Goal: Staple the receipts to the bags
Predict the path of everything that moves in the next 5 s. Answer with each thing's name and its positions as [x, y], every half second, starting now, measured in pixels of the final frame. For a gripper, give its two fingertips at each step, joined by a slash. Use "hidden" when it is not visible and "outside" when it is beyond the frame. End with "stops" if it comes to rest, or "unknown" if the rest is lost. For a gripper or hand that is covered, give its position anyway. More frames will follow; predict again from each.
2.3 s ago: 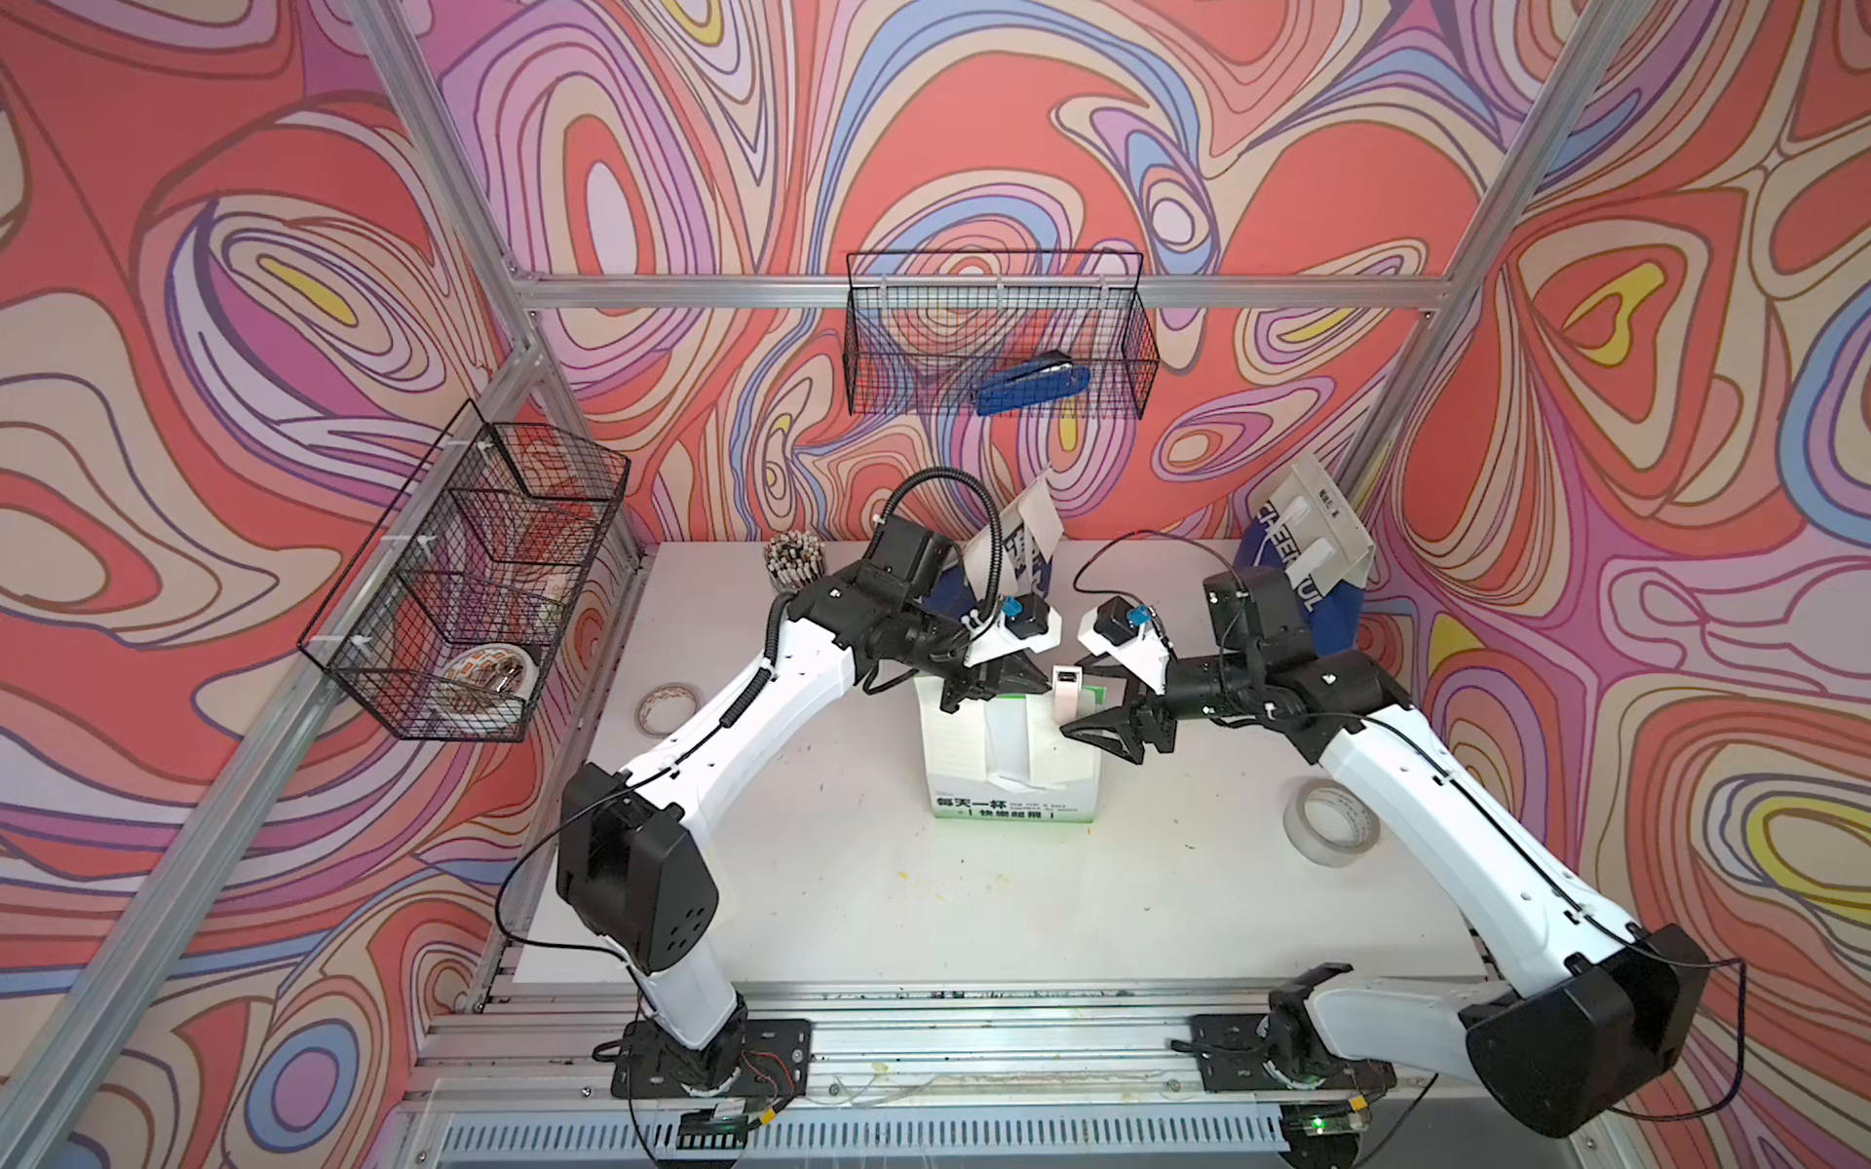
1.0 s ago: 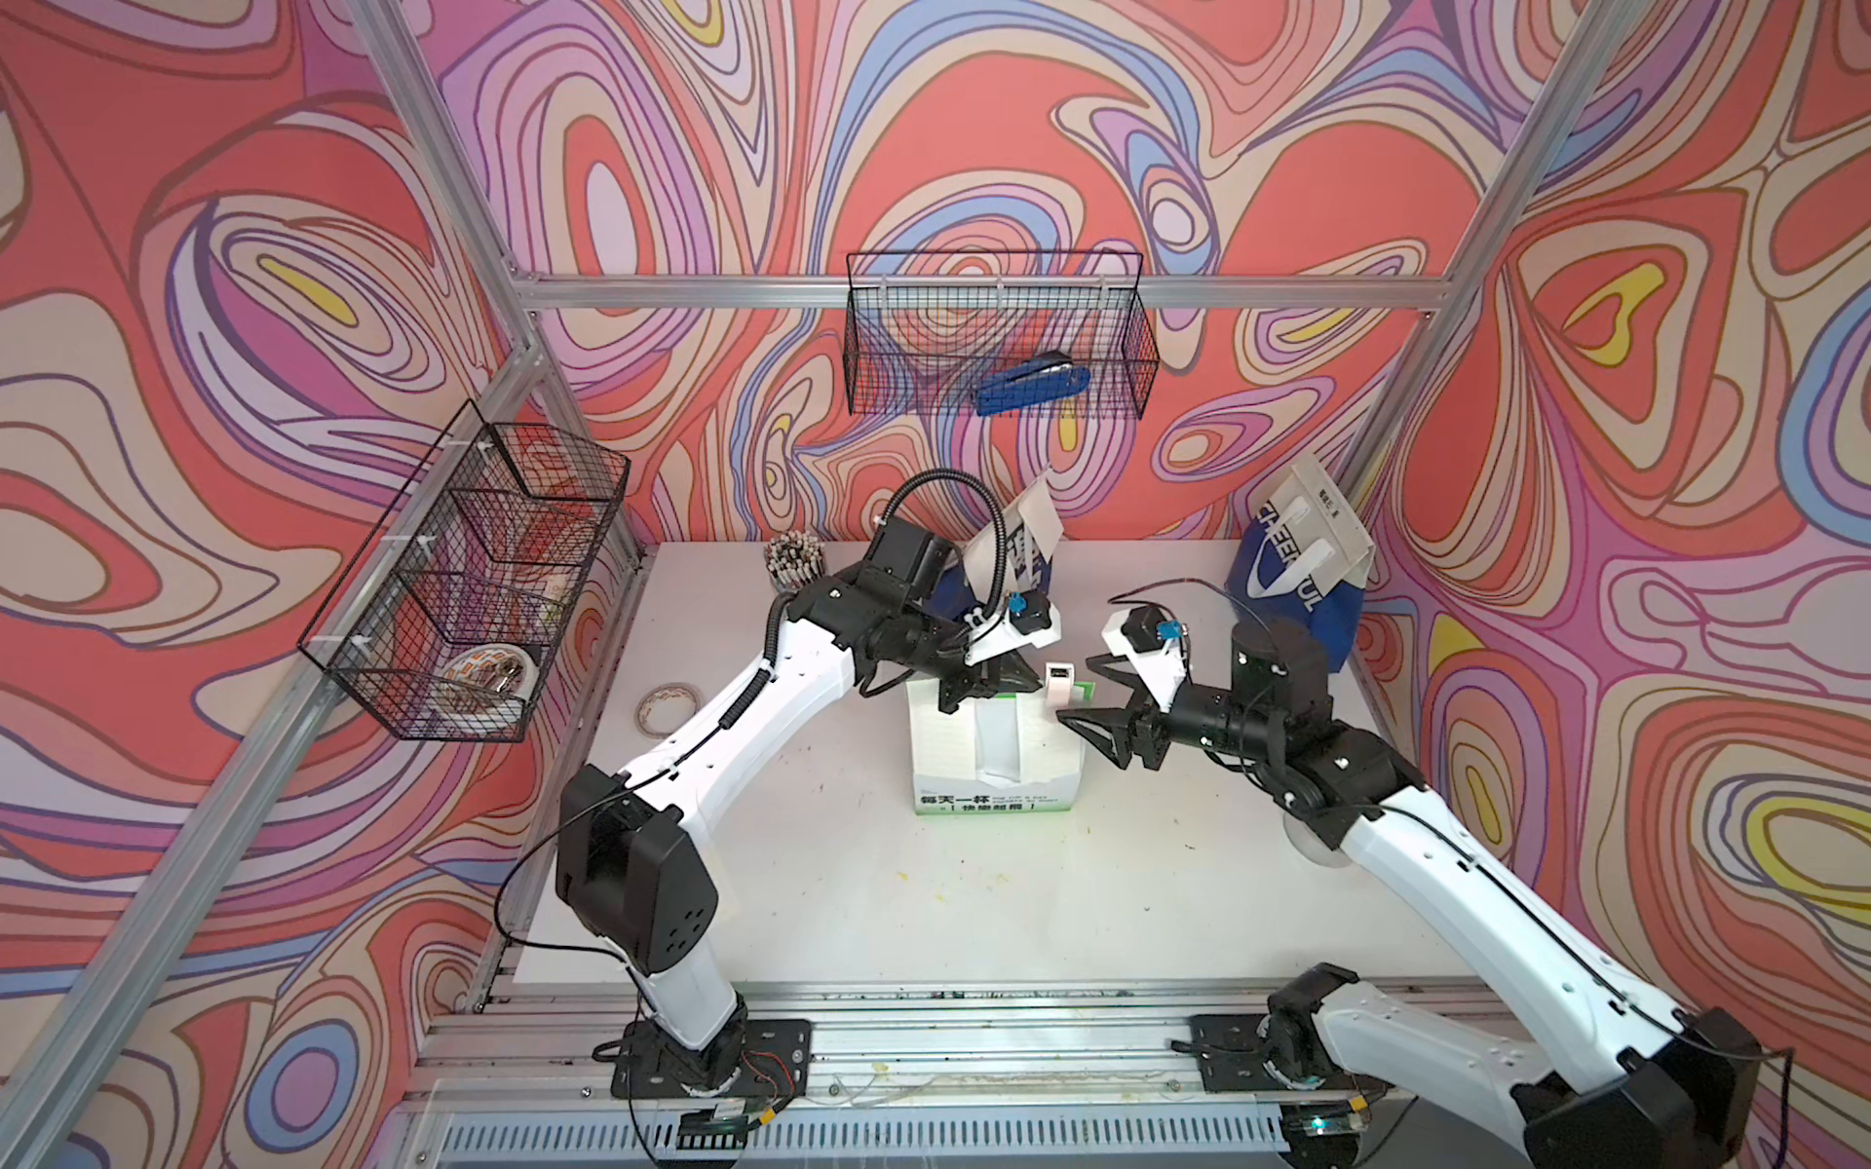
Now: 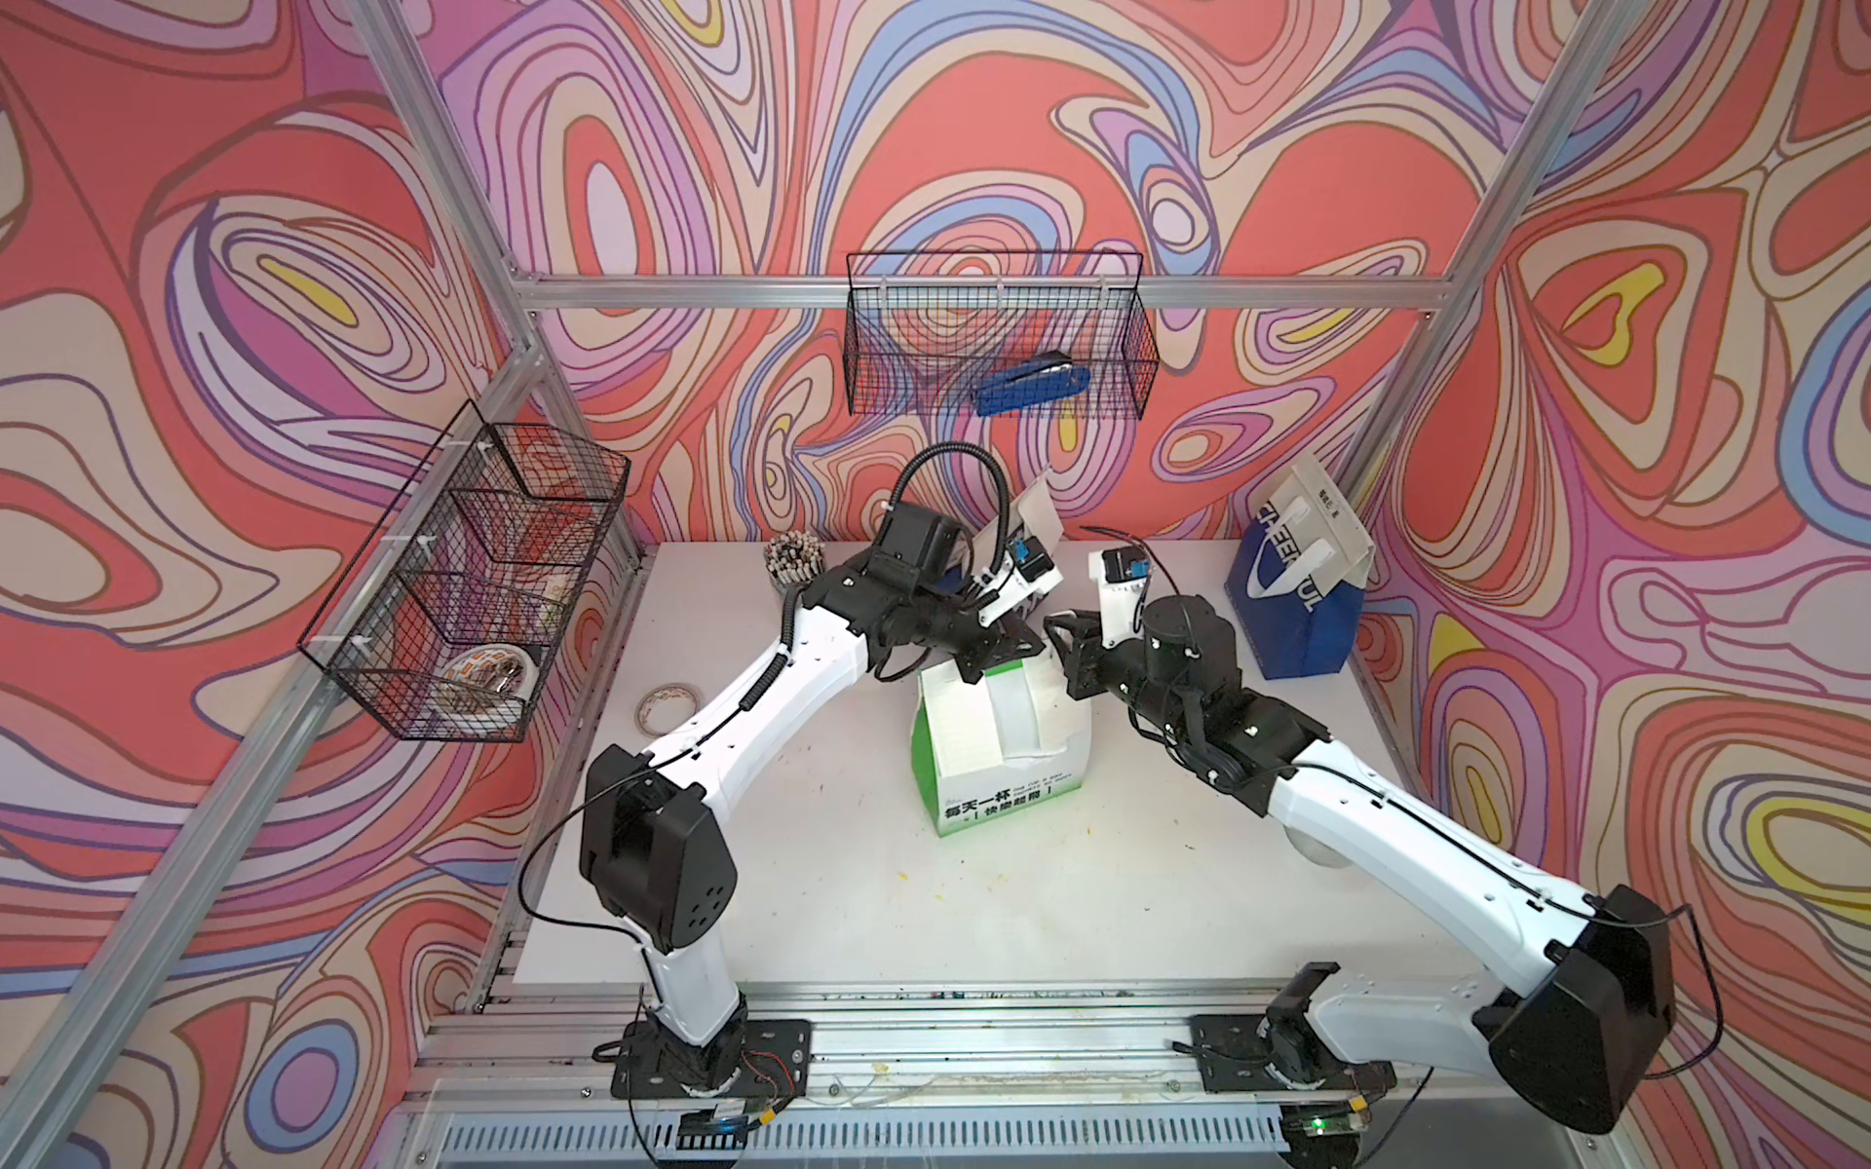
green and white bag: [1000, 742] [993, 732] [912, 706] [801, 704] [842, 696] [914, 717] [951, 744] [1030, 724] [1117, 635] [1143, 571] [1140, 560]
small pink stapler: [1052, 640] [1128, 642] [1158, 719] [1140, 786] stops
white paper receipt: [1058, 698] [1048, 691] [963, 657] [845, 640] [886, 643] [961, 689] [1002, 729] [1080, 704] [1158, 616] [1169, 562] [1161, 552]
robot's left gripper: [1043, 647]/[1043, 648] [1042, 645]/[1042, 646] [963, 599]/[963, 600] [817, 601]/[818, 602] [853, 599]/[854, 600] [946, 650]/[946, 652] [998, 700]/[998, 702] [998, 649]/[1003, 702] [950, 617]/[983, 687] [935, 651]/[970, 715] [930, 667]/[967, 728]
robot's right gripper: [1050, 620]/[1065, 617] [1144, 563]/[1164, 563] [1145, 724]/[1164, 725] [1126, 780]/[1145, 781] [1108, 756]/[1145, 760] [1062, 652]/[1084, 626] [1019, 731]/[1015, 695] [1046, 682]/[1046, 680] [1174, 575]/[1175, 574] [1187, 515]/[1189, 515] [1166, 527]/[1192, 522]

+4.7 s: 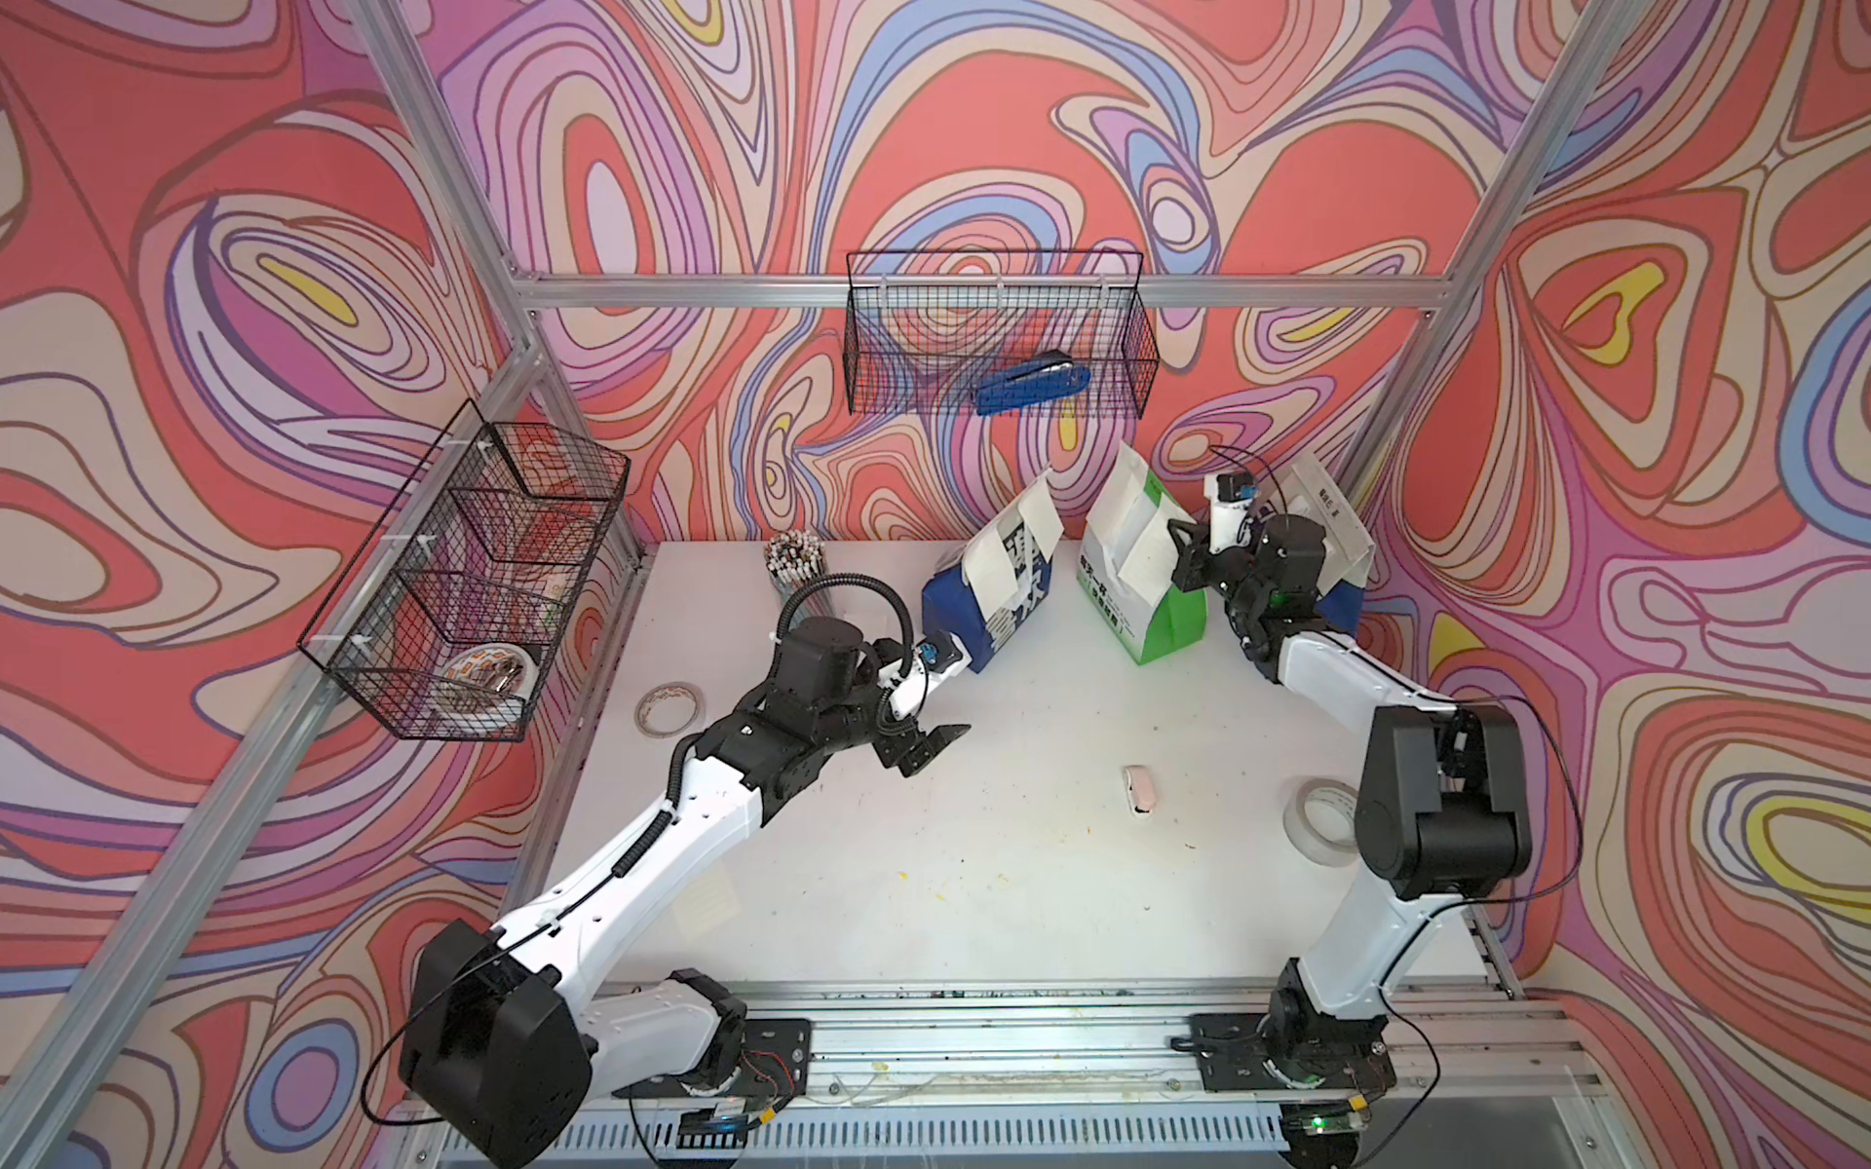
blue CHEERFUL bag with white handles: [1301, 573] [1301, 573] [1301, 573] [1292, 573] [1295, 576] [1230, 631] [1135, 693] [961, 767] stops
robot's left gripper: [931, 665]/[967, 727] [931, 666]/[968, 727] [932, 671]/[969, 731] [941, 681]/[974, 740] [945, 684]/[978, 743] [908, 635]/[957, 685] [761, 630]/[834, 634] [683, 680]/[747, 654] [718, 695]/[764, 665] [799, 673]/[841, 648] [843, 626]/[885, 618]
robot's right gripper: [1169, 523]/[1171, 523] [1193, 525]/[1230, 520] [1329, 484]/[1388, 486] [1316, 555]/[1341, 556] [1340, 552]/[1342, 552] [1376, 561]/[1379, 561] [1178, 656]/[1180, 655] [994, 735]/[994, 733] [1006, 747]/[1006, 716] [1082, 630]/[1105, 583] [1110, 600]/[1146, 561]

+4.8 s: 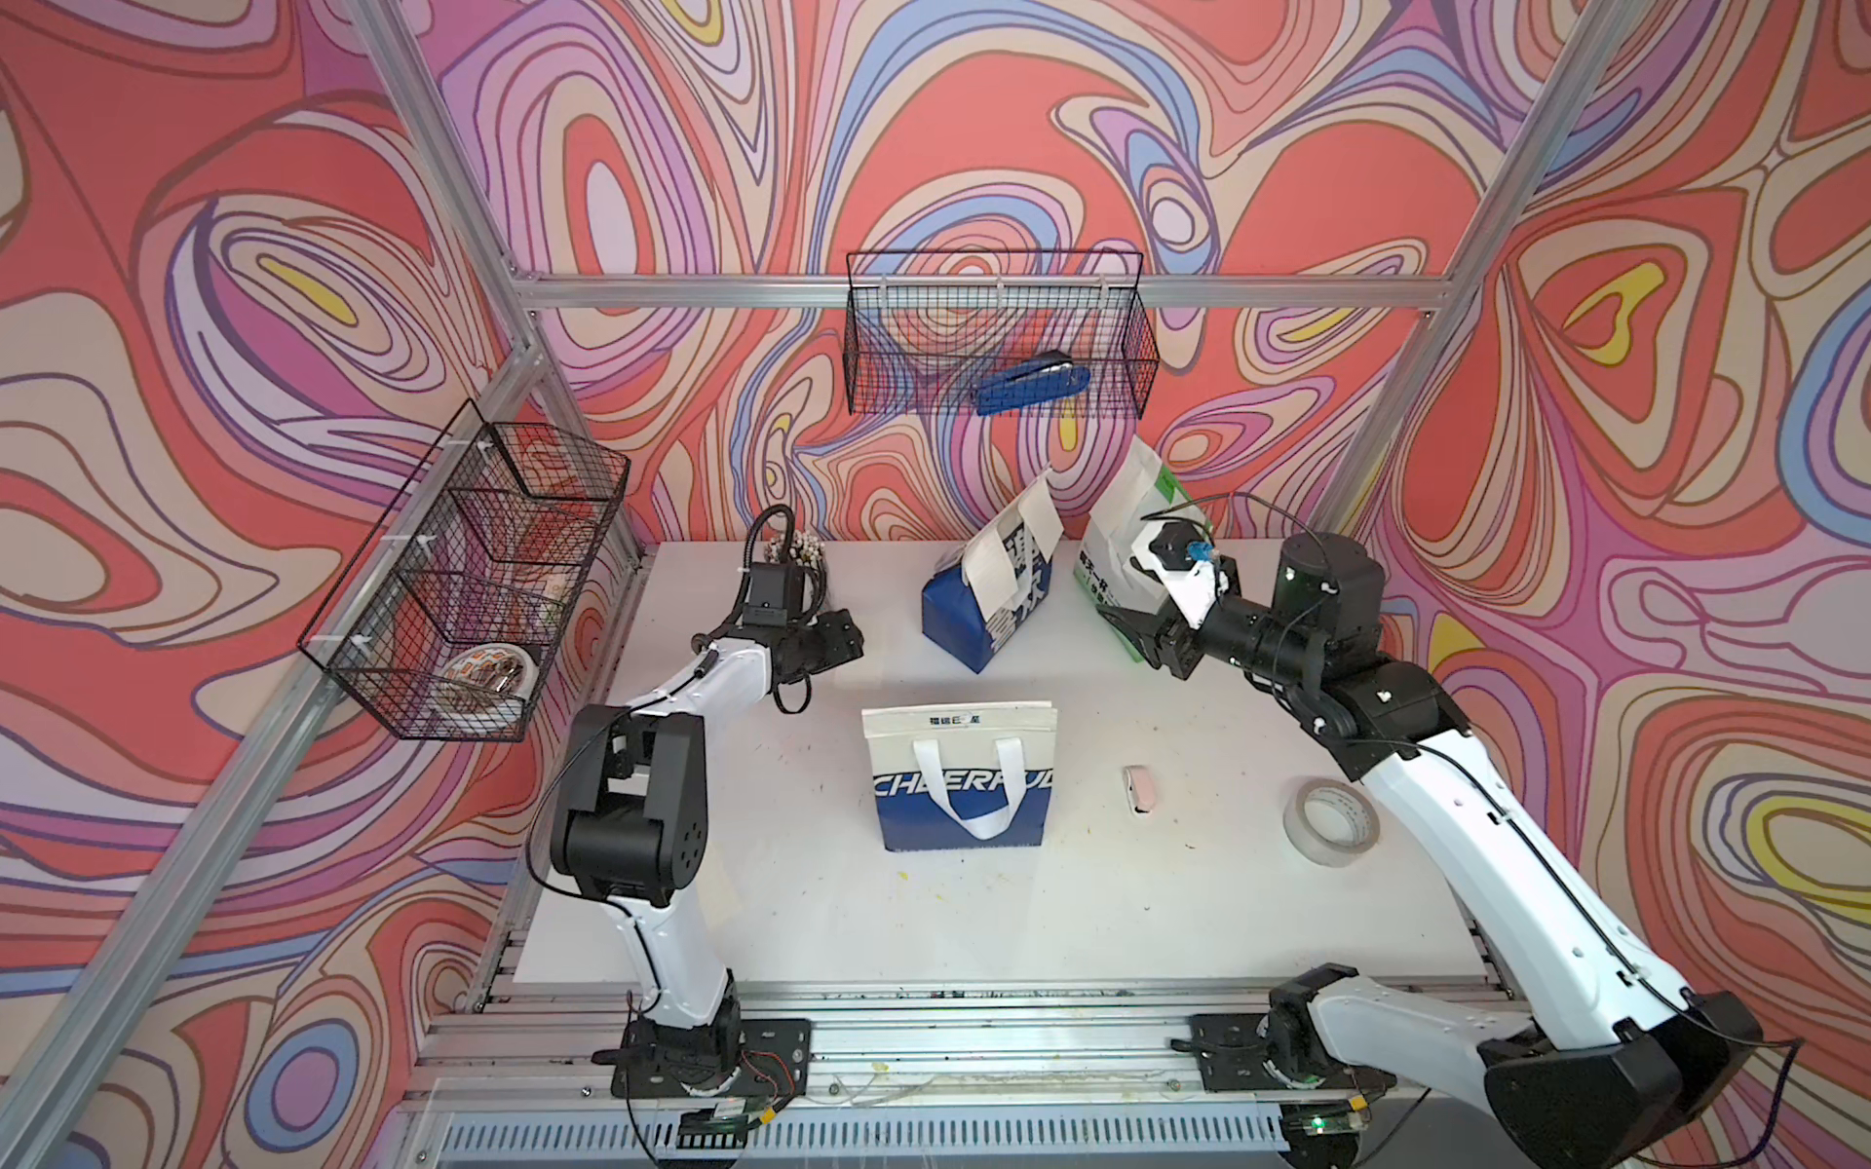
white paper receipt: [772, 795] [772, 795] [772, 795] [772, 795] [772, 795] [772, 795] [772, 795] [772, 795] [769, 795] [766, 759] [802, 671]
robot's left gripper: [822, 653]/[863, 636] [851, 648]/[891, 642] [844, 683]/[884, 675] [793, 785]/[835, 768] [749, 759]/[804, 728] [778, 778]/[813, 729] [790, 796]/[806, 733] [783, 816]/[790, 755] [789, 800]/[791, 782] [770, 774]/[773, 761] [800, 668]/[803, 657]
robot's right gripper: [1099, 607]/[1131, 565] [1122, 584]/[1161, 543] [1126, 586]/[1166, 544] [1119, 594]/[1156, 551] [1116, 598]/[1152, 554] [1123, 603]/[1159, 557] [1124, 607]/[1160, 561] [1124, 607]/[1160, 561] [1119, 609]/[1155, 563] [1032, 648]/[1049, 603] [958, 591]/[979, 585]

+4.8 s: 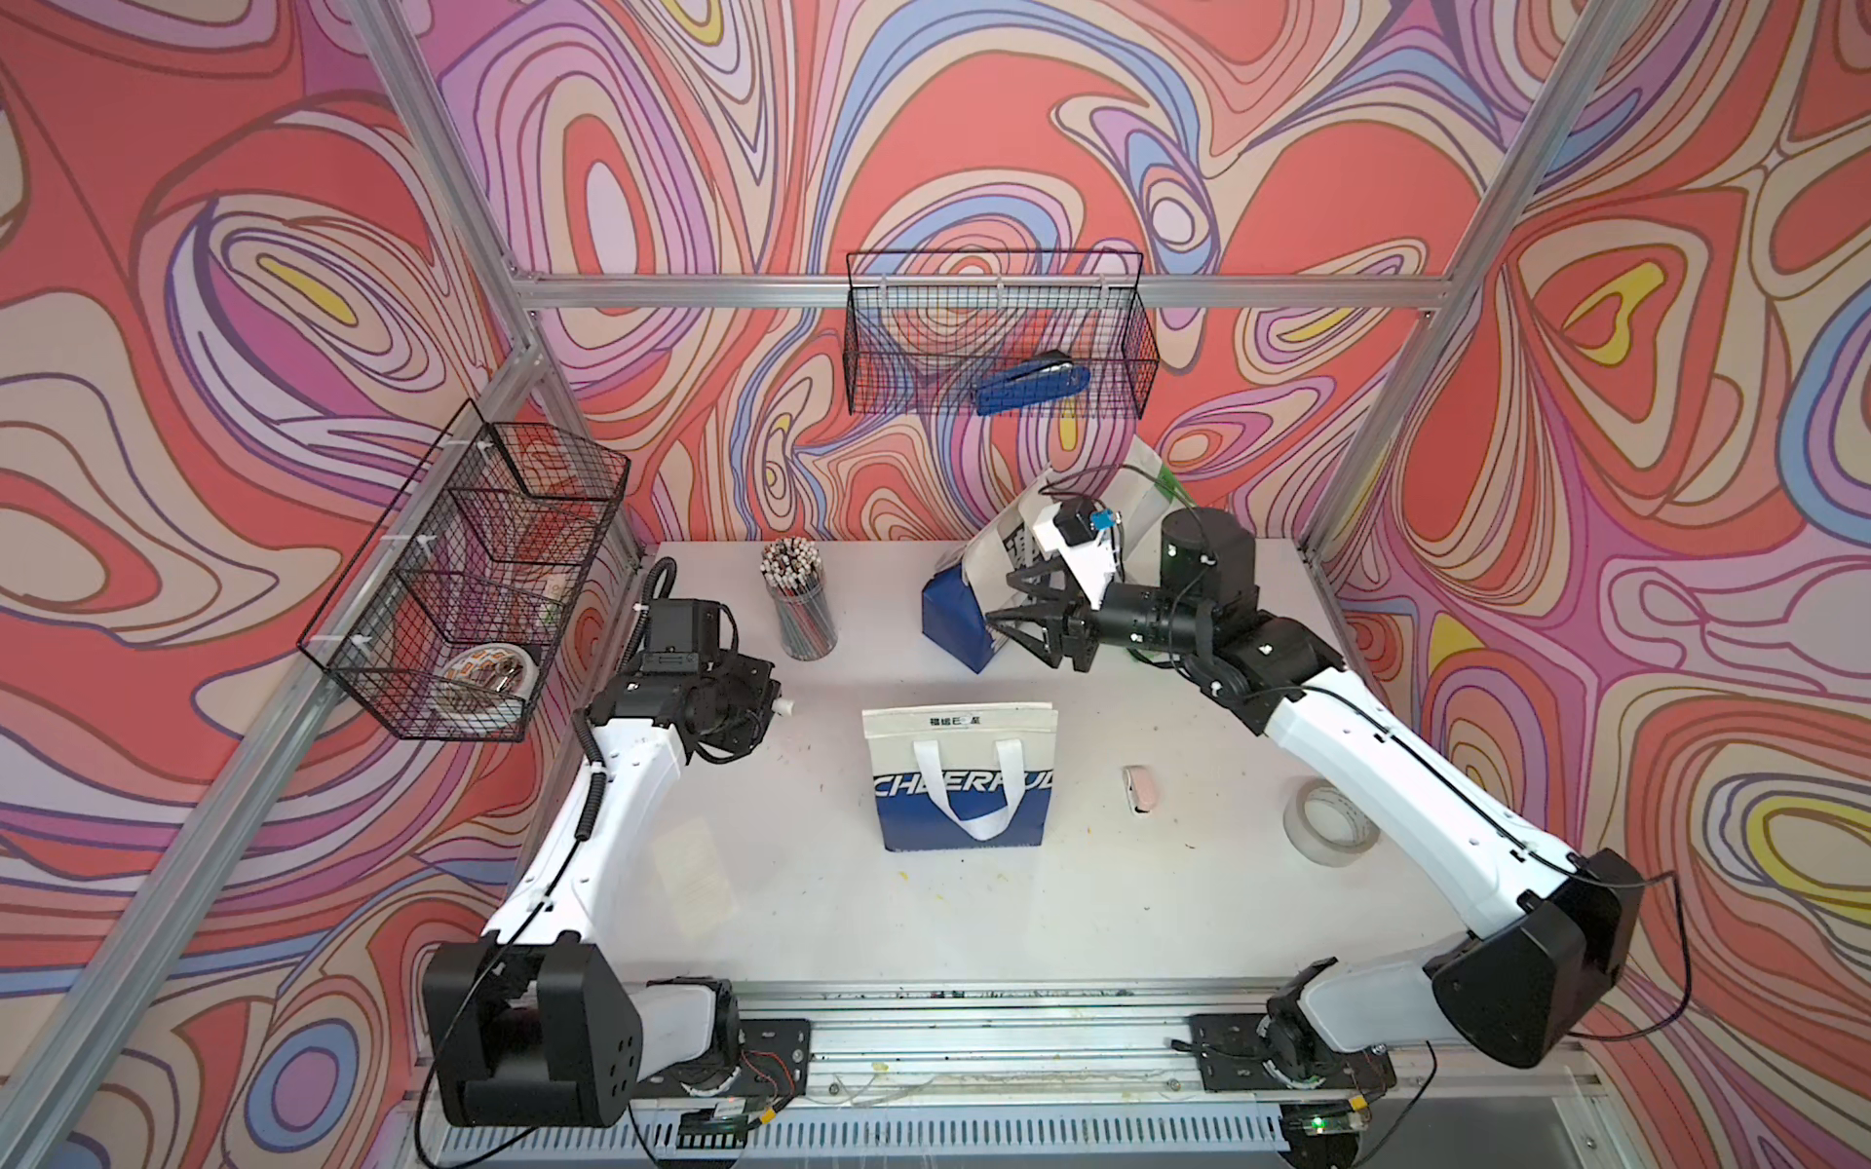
white paper receipt: [766, 704] [855, 620] [912, 568] [919, 563] [922, 558] [924, 565] [927, 600] [926, 640] [921, 652] [905, 714] [894, 775]
robot's left gripper: [773, 705]/[777, 691] [848, 585]/[851, 574] [914, 565]/[918, 555] [916, 561]/[920, 550] [917, 557]/[921, 547] [912, 575]/[926, 542] [848, 601]/[878, 611] [878, 621]/[886, 637] [900, 628]/[901, 630] [893, 641]/[894, 642] [876, 734]/[876, 735]
robot's right gripper: [986, 618]/[1006, 583] [940, 578]/[959, 598] [929, 540]/[941, 565] [933, 537]/[943, 557] [934, 532]/[941, 545] [936, 535]/[936, 535] [934, 577]/[935, 577] [931, 616]/[931, 615] [926, 613]/[926, 613] [955, 661]/[961, 621] [907, 762]/[901, 703]

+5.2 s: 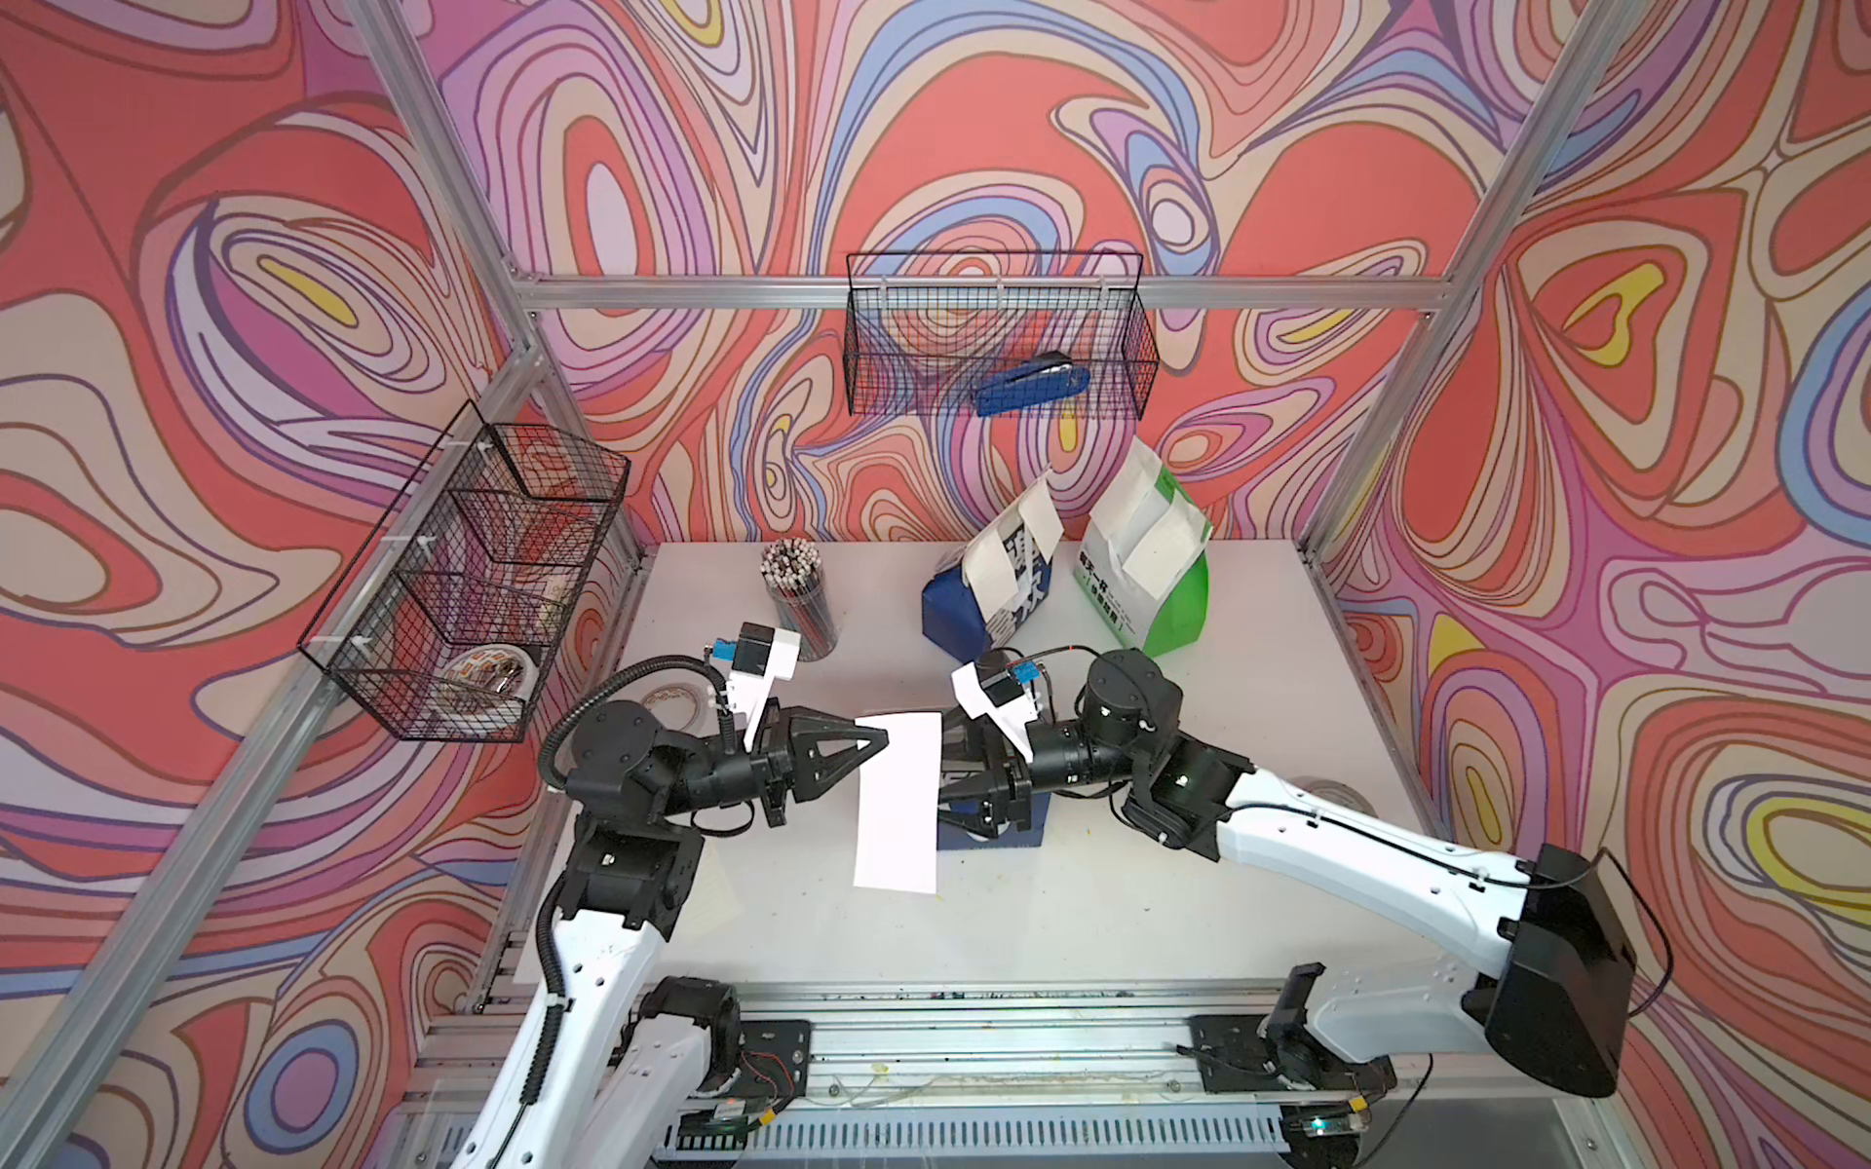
small pink stapler: hidden hidden hidden hidden hidden hidden hidden [1140, 786] [1140, 786] [1140, 786] [1137, 742]
white paper receipt: [898, 801] [916, 794] [915, 789] [915, 766] [915, 763] [921, 763] [924, 757] [927, 755] stops
robot's left gripper: [885, 735]/[885, 736] [904, 749]/[904, 750] [906, 725]/[914, 753] [874, 697]/[908, 737] [893, 715]/[906, 737] [899, 726]/[902, 730] [899, 722]/[899, 724] [905, 724]/[906, 726] stops
robot's right gripper: [906, 805]/[901, 751] [949, 822]/[953, 756] [928, 798]/[928, 797] [923, 776]/[924, 776] [926, 771]/[926, 770] [932, 770]/[933, 770] [988, 746]/[1024, 723] [1126, 759]/[1174, 766] [1117, 771]/[1146, 772] [1124, 777]/[1149, 778] [1128, 729]/[1148, 730]

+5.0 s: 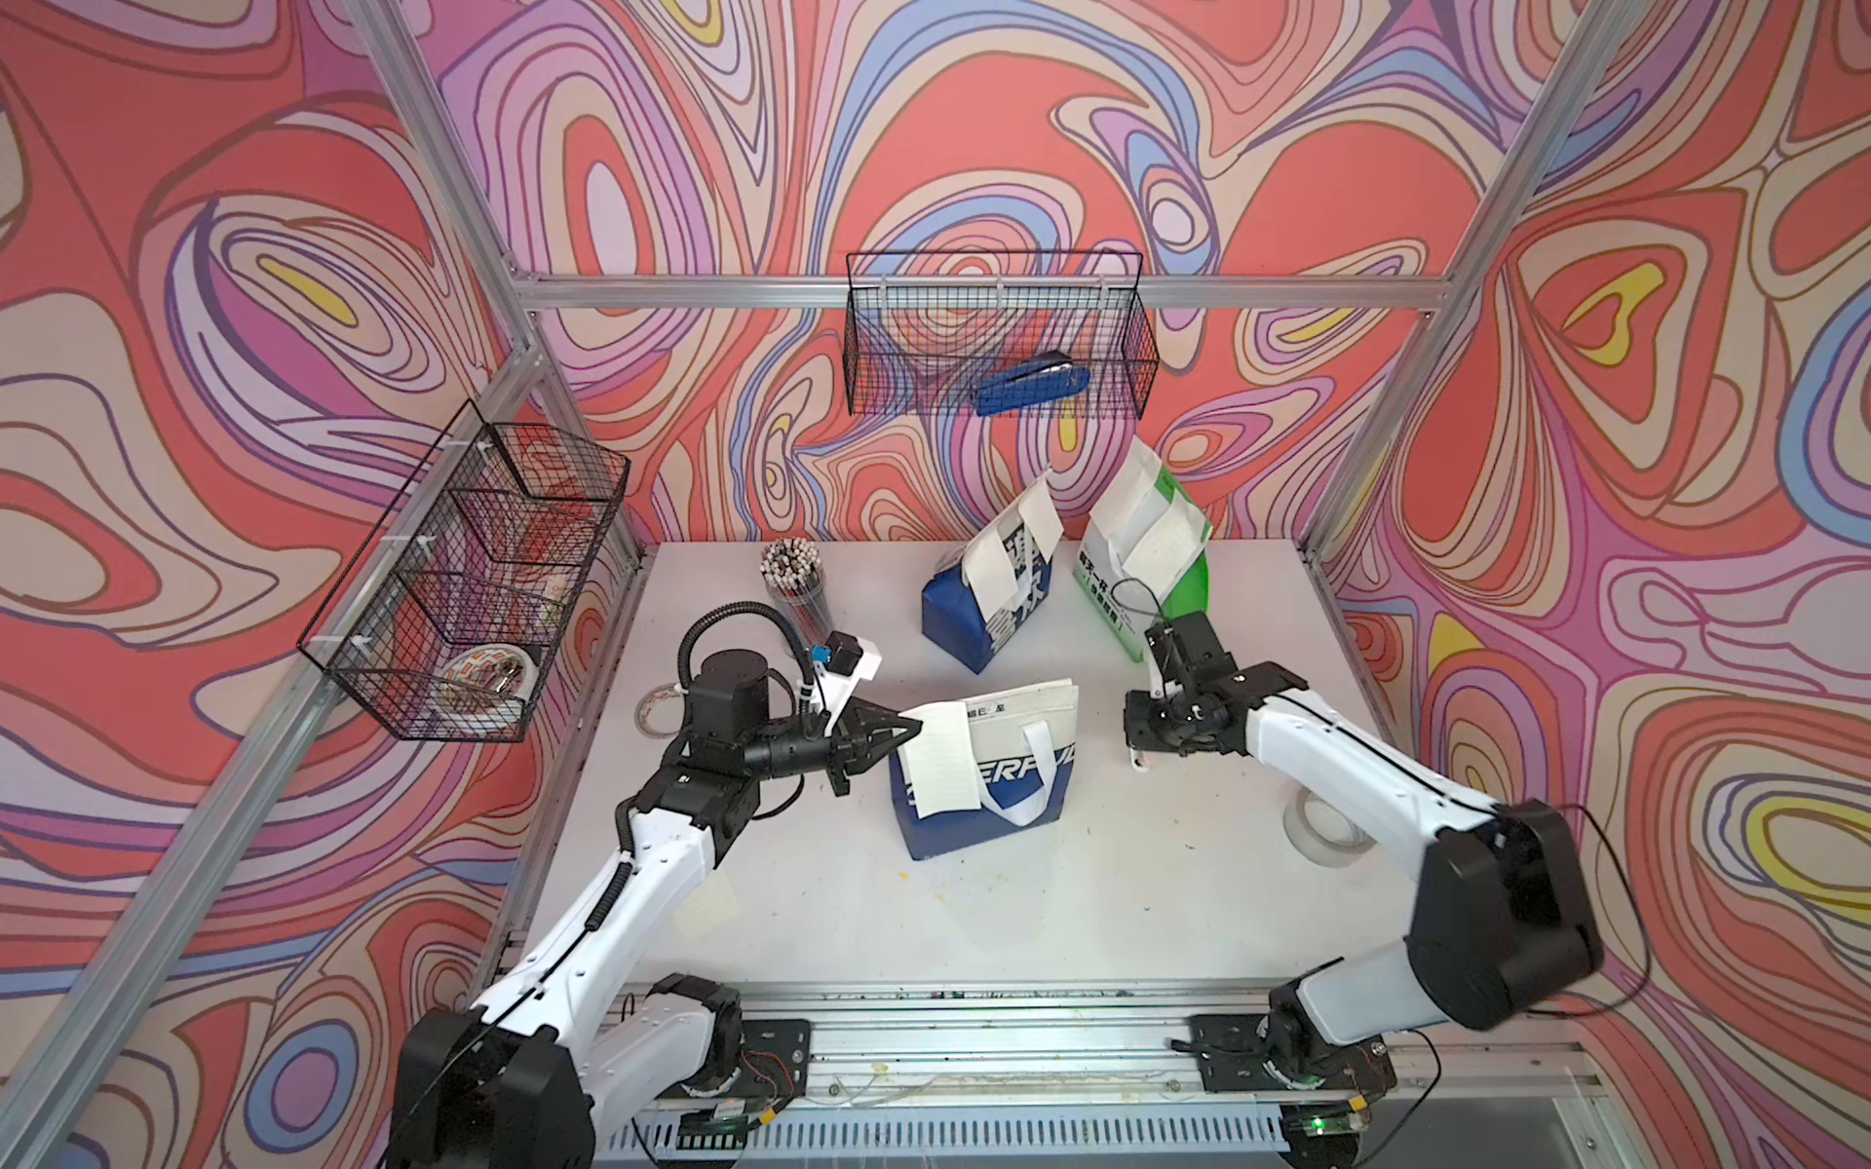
blue CHEERFUL bag with white handles: [982, 769] [982, 759] [982, 750] [982, 748] [982, 748] [985, 745] [987, 749] [1017, 759] [1031, 783] stops
small pink stapler: [1137, 742] [1056, 704] [975, 665] [961, 654] [965, 655] [968, 667] [968, 676] [980, 696] [987, 720] stops
white paper receipt: [941, 757] [953, 748] [965, 738] [970, 736] [974, 740] [976, 748] [974, 743] [984, 753] [986, 772] stops
robot's left gripper: [920, 725]/[920, 726] [942, 702]/[943, 703] [947, 692]/[948, 693] [951, 693]/[952, 694] [951, 693]/[952, 694] [950, 701]/[951, 703] [954, 694]/[955, 694] [964, 704]/[964, 706] [968, 734]/[968, 736] stops
robot's right gripper: [1128, 729]/[1148, 730] [963, 611]/[982, 606] [937, 645]/[956, 637] [943, 634]/[961, 627] [948, 646]/[967, 639] [949, 662]/[969, 654] [948, 684]/[983, 667] [996, 662]/[1025, 601] [1005, 738]/[994, 669] [996, 763]/[984, 710] [985, 768]/[973, 723]

